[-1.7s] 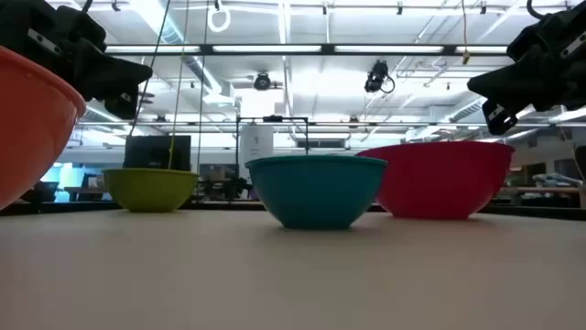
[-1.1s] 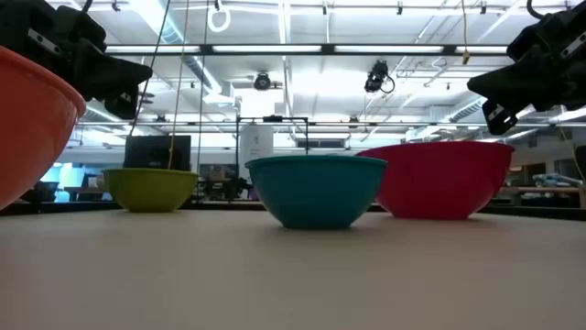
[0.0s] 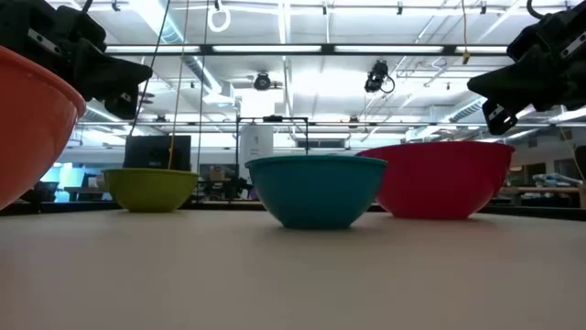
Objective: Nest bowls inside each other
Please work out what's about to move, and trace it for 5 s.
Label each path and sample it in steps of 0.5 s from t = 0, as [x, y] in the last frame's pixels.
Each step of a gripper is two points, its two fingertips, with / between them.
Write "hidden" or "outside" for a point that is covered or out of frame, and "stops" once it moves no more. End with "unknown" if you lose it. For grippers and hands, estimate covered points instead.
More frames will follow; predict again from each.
orange bowl: [27, 128] [27, 128] [27, 128] [27, 128] [27, 128] [27, 128] [27, 128] [27, 128] [27, 128] [30, 128] [62, 125]
robot's left gripper: [150, 73]/[150, 73] [150, 73]/[150, 73] [150, 73]/[150, 73] [157, 37]/[157, 37] [161, 39]/[161, 39] [185, 81]/[185, 72] [204, 87]/[209, 72] [149, 100]/[148, 81] [51, 104]/[30, 78] [24, 147]/[1, 127] [79, 154]/[78, 153]
robot's right gripper: [470, 87]/[469, 89] [470, 87]/[469, 89] [470, 87]/[469, 89] [453, 75]/[452, 77] [450, 64]/[450, 67] [431, 89]/[431, 99] [351, 89]/[358, 101] [284, 86]/[294, 101] [261, 109]/[272, 126] [260, 110]/[271, 126] [267, 109]/[277, 123]

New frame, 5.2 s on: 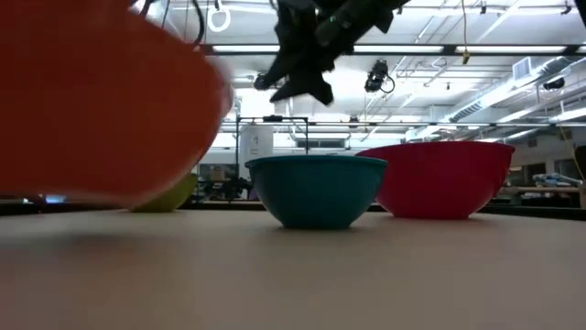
orange bowl: [99, 106] [168, 105] [231, 108] [310, 91] [395, 138] hidden hidden hidden hidden hidden hidden
lime green bowl: [150, 189] [150, 189] [150, 189] [150, 189] [150, 189] [150, 189] [164, 178] [200, 153] [235, 127] [259, 113] [275, 108]
large red bowl: [435, 178] [435, 178] [435, 178] [435, 178] [428, 177] [422, 177] stops
robot's left gripper: [114, 133]/[114, 131] [179, 97]/[179, 96] [220, 92]/[220, 92] [223, 79]/[229, 71] [207, 106]/[214, 101] [190, 127]/[198, 124] [163, 162]/[169, 164] [175, 194]/[177, 195] [220, 150]/[220, 150] [254, 129]/[253, 130] [256, 135]/[255, 136]
robot's right gripper: [262, 83]/[269, 98] [252, 60]/[262, 78] [270, 90]/[281, 103] [319, 99]/[320, 100] [421, 138]/[422, 138] [422, 159]/[436, 163] [403, 112]/[419, 122] [397, 108]/[412, 120] [372, 90]/[384, 107] [325, 81]/[337, 99] [305, 105]/[318, 119]

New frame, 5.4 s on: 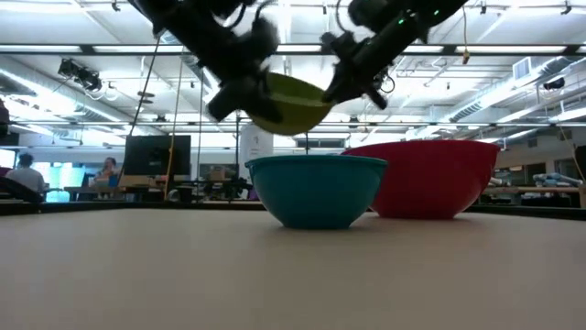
lime green bowl: [288, 104] [314, 77] [319, 111] hidden hidden hidden hidden hidden hidden hidden hidden
teal bowl: [316, 190] [316, 190] [316, 190] [316, 190] [316, 190] [316, 190] [316, 189] [286, 177] [293, 96] [293, 94] [294, 91]
robot's left gripper: [280, 111]/[279, 118] [316, 35]/[328, 43] [314, 2]/outside [294, 47]/[307, 24] [298, 106]/[309, 77] [285, 159]/[298, 137] [276, 209]/[284, 197] [279, 184]/[279, 184] [276, 102]/[277, 102] [276, 99]/[276, 99] [271, 99]/[272, 99]
robot's right gripper: [328, 106]/[330, 107] [340, 95]/[341, 97] [349, 110]/[350, 111] [422, 108]/[424, 109] [437, 145]/[443, 147] [409, 97]/[423, 109] [397, 97]/[410, 108] [385, 90]/[396, 103] [342, 62]/[348, 73] [324, 80]/[333, 87] [324, 60]/[333, 68]

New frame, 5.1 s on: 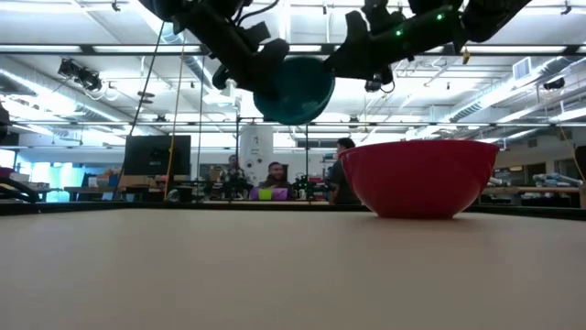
teal bowl: [294, 91] [305, 90] [344, 103] hidden hidden hidden hidden hidden hidden hidden hidden
robot's left gripper: [274, 96]/[275, 96] [284, 90]/[287, 89] [286, 84]/[298, 72] [286, 86]/[299, 71] [286, 87]/[300, 71] [294, 99]/[310, 81] [306, 81]/[323, 63] [318, 86]/[334, 67] [317, 79]/[332, 59] [282, 32]/[292, 13] [279, 46]/[287, 27]
robot's right gripper: [322, 65]/[331, 73] [328, 79]/[331, 82] [366, 100]/[367, 101] [424, 129]/[426, 130] [419, 135]/[438, 143] [431, 104]/[438, 124] outside outside outside [435, 109]/[436, 111] [414, 144]/[418, 146]

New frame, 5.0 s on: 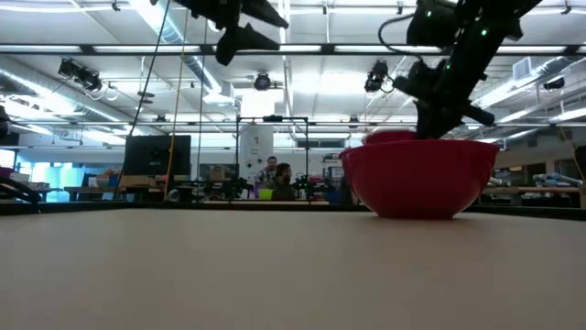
robot's left gripper: [279, 46]/[287, 27] [272, 58]/[278, 44] [236, 5]/outside [204, 8]/[204, 8] [160, 40]/[160, 40] [144, 45]/[144, 45] [142, 57]/[142, 57] [143, 62]/[143, 62] stops
robot's right gripper: [414, 144]/[418, 146] [423, 145]/[438, 151] [406, 17]/[405, 26] outside outside [478, 44]/[477, 44] [469, 52]/[469, 52] [484, 42]/[484, 43] [476, 61]/[473, 65] stops

